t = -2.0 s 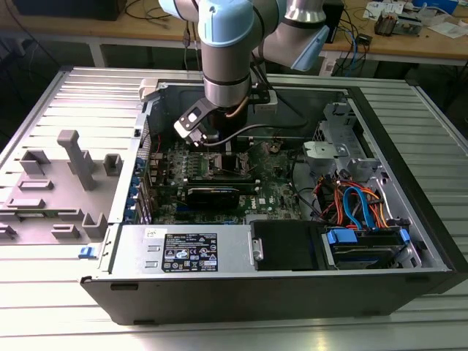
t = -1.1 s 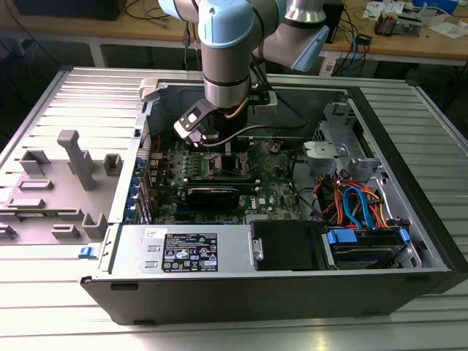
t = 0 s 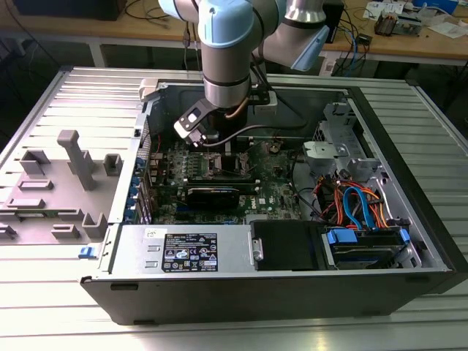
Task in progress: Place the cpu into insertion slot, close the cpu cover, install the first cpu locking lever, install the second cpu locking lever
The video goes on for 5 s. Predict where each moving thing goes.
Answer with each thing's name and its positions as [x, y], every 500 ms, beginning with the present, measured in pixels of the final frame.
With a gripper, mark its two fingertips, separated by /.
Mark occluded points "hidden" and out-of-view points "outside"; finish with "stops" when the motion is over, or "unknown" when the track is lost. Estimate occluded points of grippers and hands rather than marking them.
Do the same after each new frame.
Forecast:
gripper: [228, 173]/[228, 158] [228, 174]/[228, 159] [228, 174]/[228, 159] [228, 174]/[228, 159] [228, 175]/[228, 158] [228, 175]/[228, 158] [228, 172]/[228, 155] [228, 167]/[227, 152] [227, 159]/[227, 155] stops

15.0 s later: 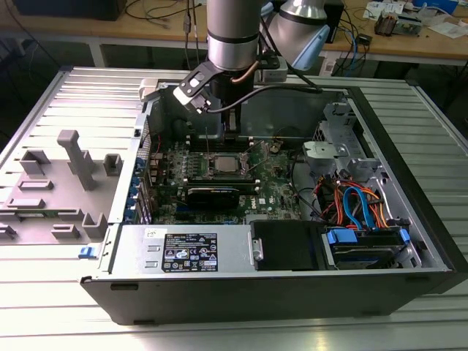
gripper: [229, 144]/[229, 144] [229, 144]/[229, 144] [229, 142]/[229, 142] [230, 142]/[230, 142] [232, 142]/[232, 142] [238, 142]/[238, 142] [243, 142]/[243, 142] [243, 142]/[243, 142] [248, 142]/[248, 142] [257, 142]/[257, 142] [268, 143]/[268, 142]

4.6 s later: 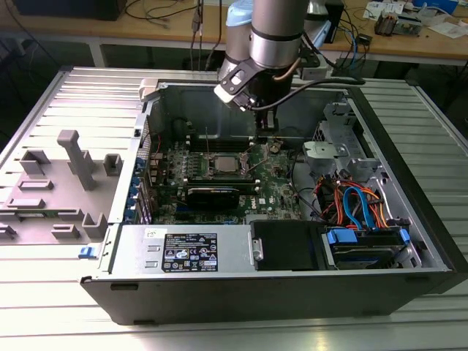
gripper: [260, 142]/[260, 142] [270, 143]/[270, 142] [275, 144]/[275, 144] [276, 148]/[276, 148] [272, 150]/[272, 150] [271, 150]/[271, 150] stops

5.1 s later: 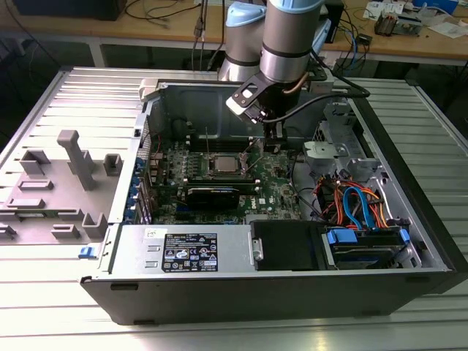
metal CPU cover frame: [252, 155] [249, 155] [246, 154] [243, 154] [242, 154] [239, 155] [235, 157] [232, 159] stops
gripper: [268, 150]/[268, 149] [261, 149]/[261, 148] [254, 148]/[254, 148] [253, 149]/[253, 148] [252, 149]/[252, 148] [249, 149]/[249, 148] [245, 149]/[245, 148] [243, 149]/[243, 148] [239, 149]/[239, 148] [236, 149]/[236, 149] [229, 149]/[229, 149]

